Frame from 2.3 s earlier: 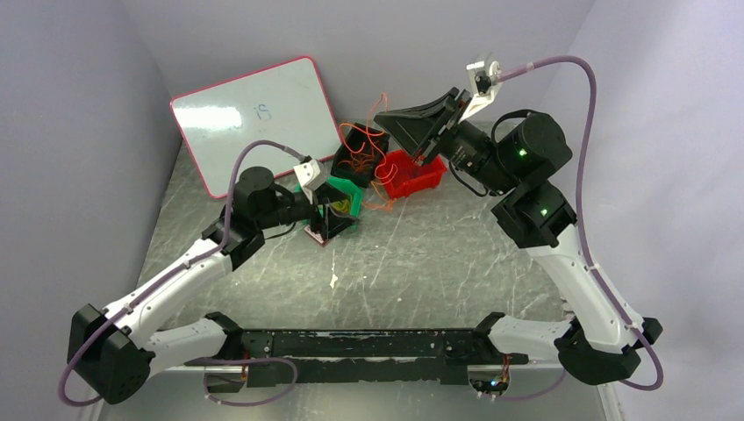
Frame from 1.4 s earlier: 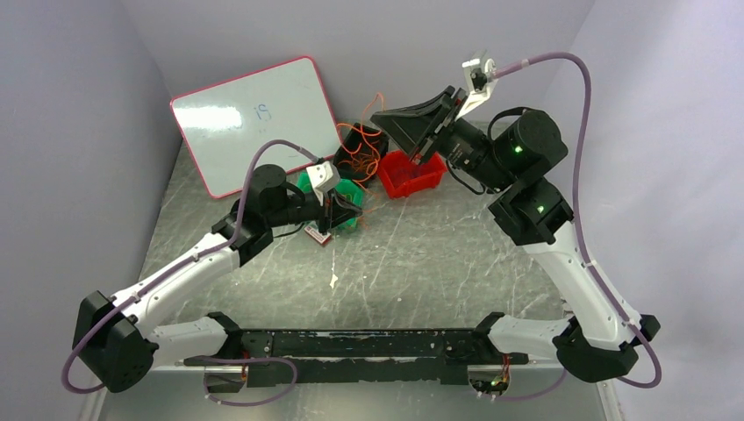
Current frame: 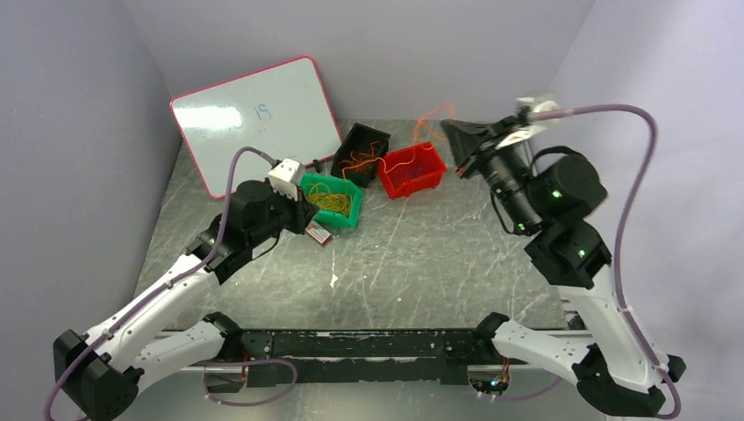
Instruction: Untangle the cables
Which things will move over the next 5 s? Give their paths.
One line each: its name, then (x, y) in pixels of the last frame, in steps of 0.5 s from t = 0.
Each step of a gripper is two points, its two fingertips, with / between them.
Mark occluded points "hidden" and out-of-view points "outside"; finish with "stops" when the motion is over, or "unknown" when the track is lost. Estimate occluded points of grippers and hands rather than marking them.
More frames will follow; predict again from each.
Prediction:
orange cable: (402, 148) (348, 177) (357, 198) (388, 230) (385, 274) (384, 277) (382, 278) (384, 278) (384, 278) (384, 275) (379, 244)
robot's left gripper: (317, 206)/(318, 206) (326, 182)/(327, 182) (344, 192)/(345, 192) (377, 229)/(378, 230) (360, 236)/(366, 240) (336, 218)/(345, 223) (333, 220)/(341, 223) (330, 218)/(337, 222) (326, 219)/(333, 222) (324, 217)/(331, 220) (318, 217)/(325, 220)
robot's right gripper: (444, 119)/(444, 119) (371, 186)/(371, 186) (368, 194)/(368, 193) (399, 217)/(399, 217) (395, 250)/(396, 250) (378, 270)/(385, 267) (374, 256)/(398, 244) (365, 272)/(388, 254) (375, 276)/(392, 260) (383, 266)/(385, 264) (389, 230)/(389, 230)

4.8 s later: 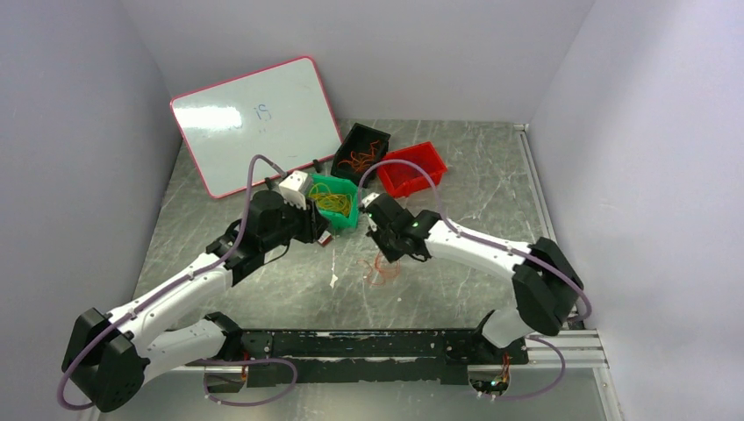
orange cable: (381, 269) (375, 191) (370, 150) (365, 152) (363, 157) (362, 160) (362, 160) (362, 160) (362, 158) stops
robot's left gripper: (323, 218)/(330, 220) (303, 215)/(313, 217) (286, 214)/(297, 215) (283, 216)/(294, 217) stops
robot's right gripper: (388, 251)/(389, 251) (401, 168)/(401, 168) (381, 119)/(381, 119) (373, 132)/(373, 132) (367, 144)/(367, 144) (364, 147)/(364, 147) (355, 146)/(355, 146) (354, 145)/(354, 145) (356, 146)/(363, 141) (356, 118)/(372, 110) (358, 145)/(374, 136)

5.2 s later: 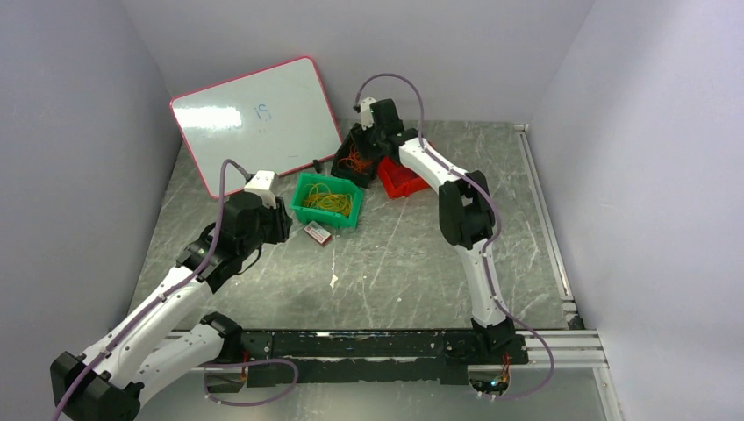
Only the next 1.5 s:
robot's left gripper: (280, 218)/(291, 219) (280, 218)/(291, 219) (279, 213)/(292, 215) (260, 204)/(291, 206)
robot's right gripper: (360, 154)/(376, 145) (360, 141)/(379, 132) (361, 136)/(390, 126) (393, 164)/(425, 159)

